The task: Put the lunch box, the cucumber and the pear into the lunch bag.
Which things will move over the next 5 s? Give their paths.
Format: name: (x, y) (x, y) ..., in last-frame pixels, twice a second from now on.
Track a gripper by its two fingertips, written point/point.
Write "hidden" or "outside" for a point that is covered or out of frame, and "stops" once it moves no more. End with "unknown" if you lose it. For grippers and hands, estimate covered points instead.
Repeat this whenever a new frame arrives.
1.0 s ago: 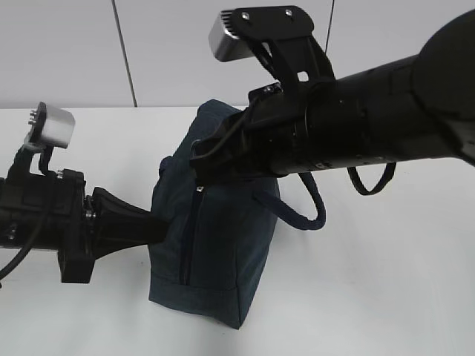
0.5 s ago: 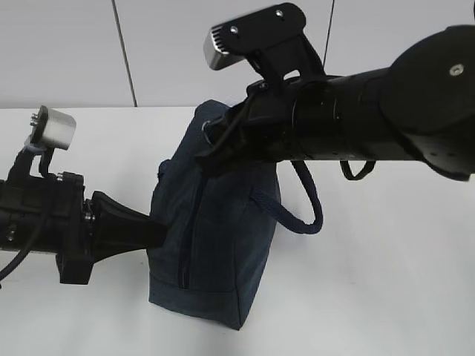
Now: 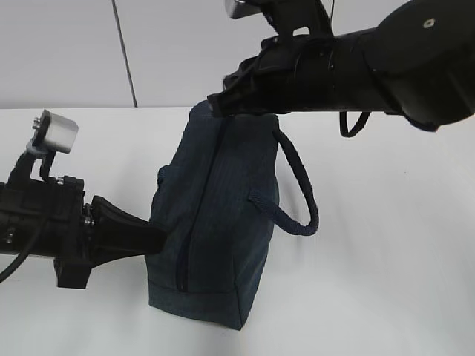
dark blue lunch bag: (218, 217) (218, 215) (213, 217) (209, 218) (206, 219) stops
robot's left gripper: (167, 244)/(168, 244) (167, 244)/(167, 244) (166, 239)/(166, 239) (145, 237)/(153, 246) (68, 187)/(84, 201) outside outside outside stops
robot's right gripper: (230, 91)/(230, 91) (251, 86)/(251, 86) (265, 136)/(265, 136) (259, 89)/(275, 101) (314, 84)/(338, 87) (324, 96)/(355, 88) (413, 214)/(449, 196) outside outside stops

